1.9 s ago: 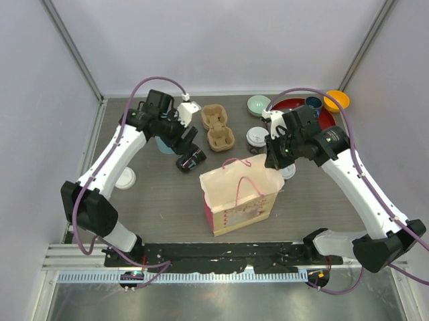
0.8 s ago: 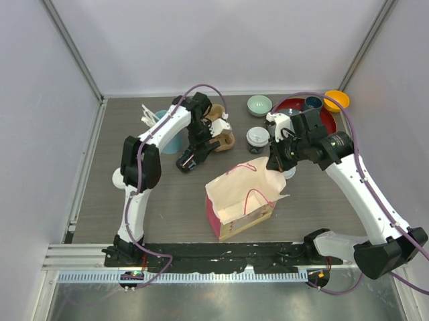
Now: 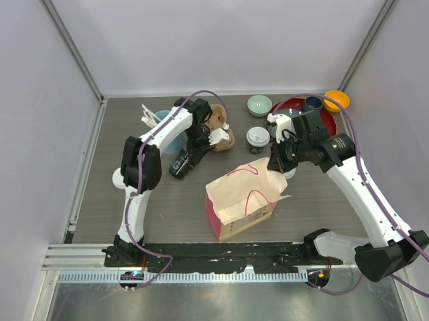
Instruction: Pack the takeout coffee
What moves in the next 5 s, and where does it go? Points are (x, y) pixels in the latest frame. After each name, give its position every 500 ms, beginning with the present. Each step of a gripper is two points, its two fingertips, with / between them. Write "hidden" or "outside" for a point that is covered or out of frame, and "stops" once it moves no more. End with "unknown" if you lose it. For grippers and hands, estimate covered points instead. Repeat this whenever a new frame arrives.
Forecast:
black cup without lid: (182, 165) hidden hidden hidden hidden (78, 171) hidden hidden hidden (72, 174) hidden
robot's left gripper: (198, 163)/(198, 163) (173, 167)/(173, 168) (110, 138)/(110, 138) (104, 136)/(105, 136) (106, 148)/(107, 148) (99, 158)/(99, 159) (94, 171)/(96, 172) (87, 177)/(91, 183) (85, 176)/(93, 187) (77, 151)/(89, 168) (79, 170)/(86, 180)

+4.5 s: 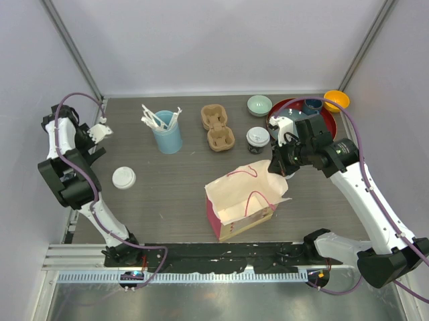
paper bag with pink handles: (245, 199) (245, 199) (245, 199) (245, 198) (245, 198) (245, 198) (247, 199) (246, 199) (214, 190) (173, 177) (176, 178)
black cup without lid: (72, 174) hidden (70, 192) hidden (113, 127) (120, 127) (121, 126) (120, 125) hidden hidden hidden
robot's left gripper: (78, 151)/(89, 168) (79, 170)/(86, 180) (75, 179)/(80, 187) (83, 184)/(83, 184) (104, 131)/(104, 131) (130, 126)/(130, 126) (123, 123)/(138, 127) (111, 103)/(132, 109) (113, 124)/(136, 131) (109, 133)/(132, 139) (110, 137)/(133, 142)
robot's right gripper: (269, 170)/(269, 170) (269, 170)/(269, 170) (269, 170)/(269, 170) (269, 170)/(269, 170) (268, 168)/(268, 168) (268, 169)/(268, 169) (269, 169)/(269, 169) (268, 170)/(268, 170) (218, 158)/(218, 158) (188, 146)/(192, 144) (192, 122)/(205, 111)

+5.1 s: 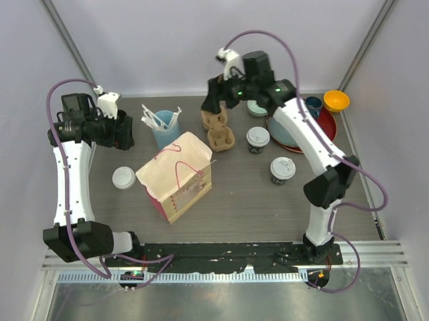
cardboard cup carrier: (217, 127) (217, 127) (217, 127) (217, 127) (218, 128) (222, 133) (227, 149) (229, 159) (229, 158) (228, 156) (228, 152)
cardboard cup carrier: (218, 128) (218, 128) (218, 128) (218, 128) (218, 129) (222, 134) (227, 151) (229, 160) (229, 160) (228, 158) (226, 156)
robot's right gripper: (202, 109)/(217, 99) (225, 119)/(231, 117) (225, 126)/(228, 124) (226, 132)/(228, 131) (227, 132)/(230, 130) (229, 130)/(231, 128) (236, 152)/(238, 150) (238, 164)/(244, 159) (211, 155)/(220, 147) (214, 153)/(219, 149) (215, 149)/(216, 149)

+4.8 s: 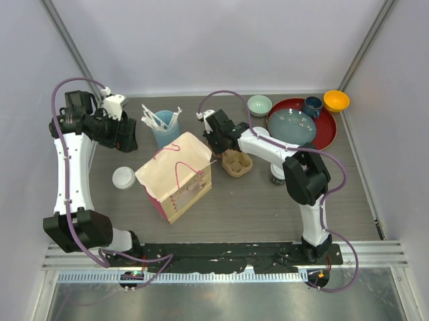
cardboard cup carrier: (228, 155) (227, 149) (227, 142) (219, 116) (202, 114) (187, 134) (190, 145) (181, 157) (180, 166) (186, 169) (186, 173)
robot's left gripper: (116, 140)/(137, 147) (117, 140)/(138, 147) (118, 141)/(139, 148) (124, 130)/(140, 138) (141, 144)/(156, 158) (156, 162)/(160, 165) (156, 163)/(156, 163) (158, 163)/(158, 163) (154, 158)/(154, 158) (154, 157)/(154, 157) (159, 160)/(159, 160)
robot's right gripper: (215, 150)/(216, 150) (216, 143)/(217, 143) (219, 128)/(219, 128) (228, 96)/(228, 96) (198, 117)/(198, 117) (192, 136)/(192, 136) (192, 150)/(192, 150) (182, 167)/(182, 167) (187, 177)/(187, 177) (191, 180)/(191, 179) (178, 180)/(178, 180)

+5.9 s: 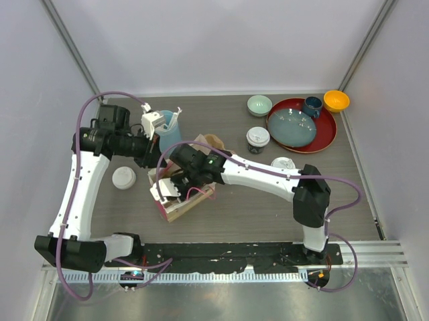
paper bag with pink handles: (182, 181) (186, 182) (186, 183) (188, 188) (183, 201) (179, 200) (185, 199) (188, 193) (187, 188) (186, 185) (184, 180)
robot's left gripper: (167, 164)/(167, 164) (167, 164)/(167, 164) (165, 163)/(165, 163) (164, 163)/(164, 163) (163, 164)/(163, 164) (163, 165)/(163, 165) (163, 165)/(163, 165) (160, 158)/(161, 159) (163, 160)/(163, 160) stops
robot's right gripper: (176, 195)/(176, 195) (184, 201)/(184, 201) (190, 206)/(190, 206) (187, 208)/(179, 189) (178, 199)/(171, 176) (176, 194)/(172, 170) (168, 176)/(170, 149) (170, 156)/(181, 132) (175, 164)/(185, 141) (182, 158)/(192, 135) (189, 142)/(202, 120)

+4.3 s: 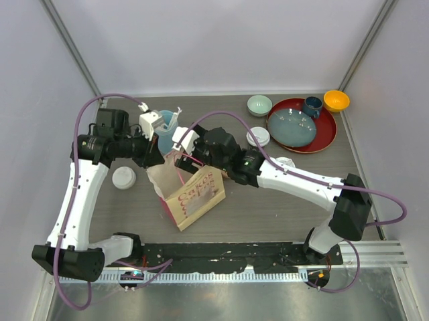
paper bag with pink handles: (186, 187) (185, 182) (186, 178) stops
black cup with white lid: (282, 171) (282, 171) hidden (282, 171) (282, 171) (282, 171) (283, 171) (276, 173) stops
robot's right gripper: (181, 159)/(190, 137) (187, 144)/(199, 122) (191, 140)/(205, 118) (247, 117)/(272, 110) (296, 160)/(307, 160) (292, 166)/(299, 166) (292, 167)/(296, 168) (291, 169)/(291, 169) (288, 165)/(298, 165) (278, 173)/(293, 174) (278, 171)/(285, 171)

